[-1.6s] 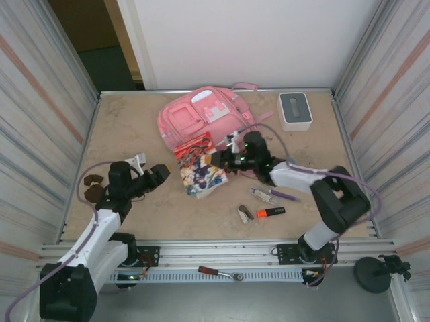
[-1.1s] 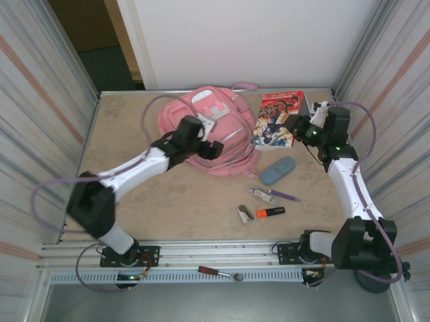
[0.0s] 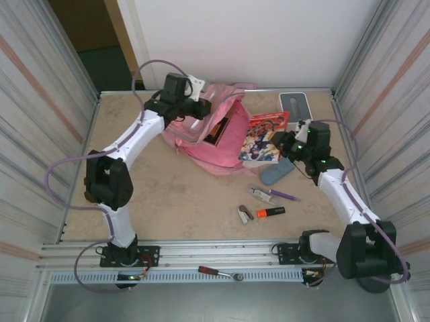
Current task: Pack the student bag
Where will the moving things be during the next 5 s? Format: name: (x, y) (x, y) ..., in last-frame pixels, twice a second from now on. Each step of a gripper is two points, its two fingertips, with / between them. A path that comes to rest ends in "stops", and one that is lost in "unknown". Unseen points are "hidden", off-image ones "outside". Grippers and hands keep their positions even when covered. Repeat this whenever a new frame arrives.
pink backpack: (209, 129) (209, 129) (208, 128) (210, 128) (212, 129) (214, 130) (216, 129) (215, 129) (214, 128) (218, 127) (219, 127)
robot's left gripper: (212, 108)/(212, 108) (213, 108)/(213, 108) (213, 106)/(213, 106) (213, 105)/(214, 105) (213, 125)/(213, 125) (228, 126)/(229, 126) (204, 124)/(217, 133) (195, 156)/(197, 172) (196, 159)/(196, 161) (194, 154)/(194, 154) (196, 153)/(196, 153)
robot's right gripper: (270, 137)/(272, 139) (231, 119)/(232, 122) (216, 116)/(218, 118) (220, 121)/(227, 127) (257, 137)/(263, 142) (248, 113)/(249, 113) (267, 130)/(273, 133) (252, 148)/(261, 150) (252, 151)/(262, 152) (220, 170)/(227, 162) (203, 172)/(210, 164)

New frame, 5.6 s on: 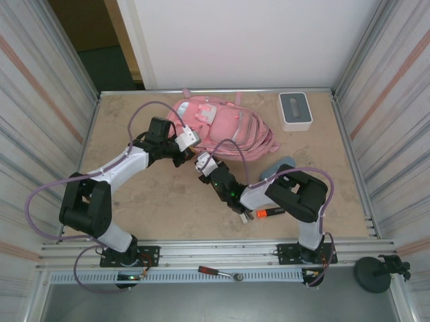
pink backpack: (219, 127) (214, 130) (209, 132) (204, 134) (203, 135) (201, 138) (199, 137) (198, 137) (195, 139) (191, 142) (190, 143)
robot's left gripper: (196, 152)/(196, 153) (195, 153)/(195, 153) (183, 153)/(184, 154) (210, 156)/(212, 172) (219, 164)/(219, 164) (207, 164)/(208, 164) (207, 163)/(207, 164) (203, 161)/(203, 162) (191, 157)/(195, 169) (213, 164)/(215, 178) (200, 168)/(201, 169)
robot's right gripper: (202, 157)/(205, 154) (214, 159)/(214, 159) (243, 163)/(243, 163) (233, 168)/(233, 168) (232, 170)/(232, 170) (246, 164)/(246, 164) (239, 161)/(239, 161) (241, 159)/(241, 159) (242, 163)/(242, 163) (228, 171)/(228, 171) (240, 158)/(240, 158)

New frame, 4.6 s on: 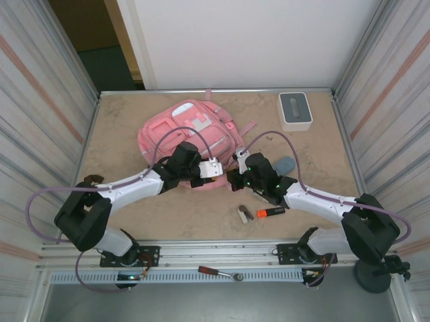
pink backpack: (191, 142) (190, 144) (189, 145) (189, 146) (192, 145) (192, 146) (196, 144) (186, 141) (176, 140) stops
robot's left gripper: (213, 166)/(215, 175) (197, 168)/(197, 169) (212, 163)/(216, 180) (211, 170)/(211, 171) (196, 171)/(196, 172) (198, 174)/(198, 174) (187, 162)/(193, 167) (152, 153)/(170, 153) (171, 163)/(192, 166) (180, 162)/(192, 165) (180, 163)/(190, 166)
robot's right gripper: (227, 172)/(227, 172) (239, 158)/(239, 158) (226, 167)/(226, 167) (228, 164)/(228, 164) (237, 147)/(242, 147) (233, 129)/(240, 133) (246, 142)/(246, 142) (210, 168)/(216, 168) (216, 161)/(225, 161) stops

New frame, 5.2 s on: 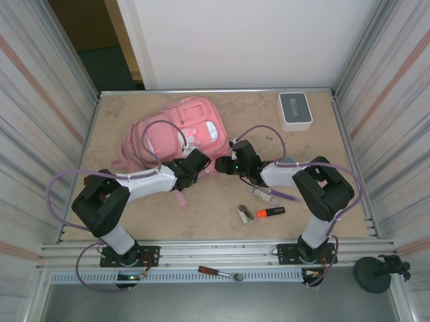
pink backpack: (175, 140) (176, 140) (176, 140) (177, 139) (177, 138) (180, 138) (184, 137) (186, 137) stops
robot's left gripper: (179, 165)/(189, 168) (181, 167)/(185, 168) (182, 170)/(183, 170) (183, 170)/(184, 170) (186, 168)/(187, 169) (178, 166)/(179, 166) (173, 169)/(174, 169) (178, 167)/(178, 167) (182, 168)/(183, 168) stops
robot's right gripper: (217, 163)/(226, 163) (218, 164)/(227, 164) (219, 163)/(228, 163) (219, 161)/(229, 162) (218, 160)/(225, 161) (226, 156)/(226, 156) (233, 151)/(233, 151) (227, 143)/(237, 143) (207, 149)/(216, 153) (209, 159)/(217, 149) (200, 161)/(203, 149)

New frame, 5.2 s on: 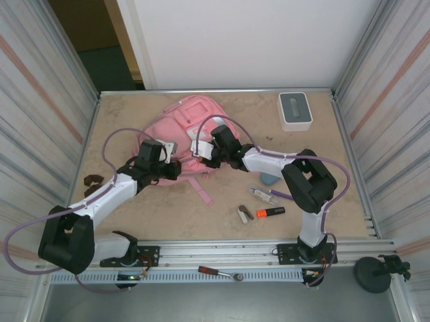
pink backpack: (188, 140) (189, 139) (196, 137) (197, 137) (198, 137) (198, 137) (200, 136) (202, 136) stops
robot's left gripper: (180, 167)/(181, 167) (171, 163)/(172, 163) (162, 158)/(162, 158) (173, 159)/(173, 159) (175, 159)/(175, 159) (174, 158)/(175, 158) (171, 156)/(171, 156) (173, 157)/(174, 157) (183, 160)/(183, 160) (183, 160)/(183, 160) (174, 157)/(175, 157)
robot's right gripper: (201, 157)/(202, 151) (202, 152)/(202, 151) (208, 150)/(208, 149) (211, 154)/(215, 143) (191, 165)/(194, 154) (189, 155)/(190, 150) (196, 153)/(196, 153) (211, 150)/(211, 150) (218, 151)/(222, 142) (196, 157)/(198, 149) (204, 153)/(204, 152)

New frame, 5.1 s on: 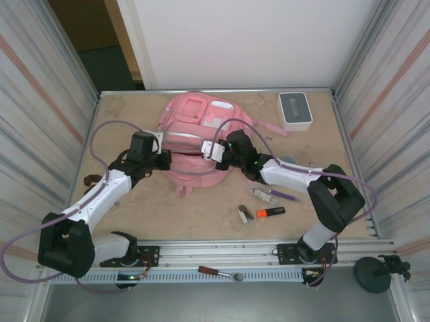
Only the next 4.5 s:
robot's left gripper: (169, 156)/(169, 156) (173, 159)/(174, 159) (186, 164)/(187, 164) (186, 165)/(187, 165) (178, 162)/(178, 162) (169, 157)/(170, 157) (170, 151)/(170, 151) (178, 154)/(178, 154) (167, 148)/(167, 148) (166, 144)/(166, 144)
robot's right gripper: (208, 151)/(209, 150) (216, 146)/(217, 144) (224, 154)/(229, 144) (201, 163)/(203, 151) (204, 157)/(204, 157) (210, 155)/(210, 155) (210, 153)/(210, 153) stops

